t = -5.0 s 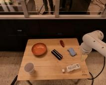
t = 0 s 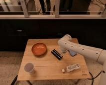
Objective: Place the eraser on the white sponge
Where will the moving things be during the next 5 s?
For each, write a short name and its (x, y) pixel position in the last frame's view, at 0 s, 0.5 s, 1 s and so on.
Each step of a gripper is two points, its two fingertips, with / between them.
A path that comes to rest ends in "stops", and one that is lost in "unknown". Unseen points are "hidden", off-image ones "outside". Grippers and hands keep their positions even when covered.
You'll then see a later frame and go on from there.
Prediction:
robot's right gripper: (61, 56)/(61, 55) (61, 56)/(60, 55) (60, 55)/(60, 55) (59, 55)/(59, 55) (59, 56)/(59, 54) (59, 56)/(59, 55) (59, 56)/(59, 55) (60, 56)/(59, 55) stops

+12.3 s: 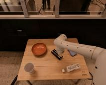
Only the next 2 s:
robot's right gripper: (60, 57)/(59, 56) (61, 58)/(57, 53) (60, 58)/(55, 49) (58, 58)/(55, 49) (56, 59)/(54, 51)

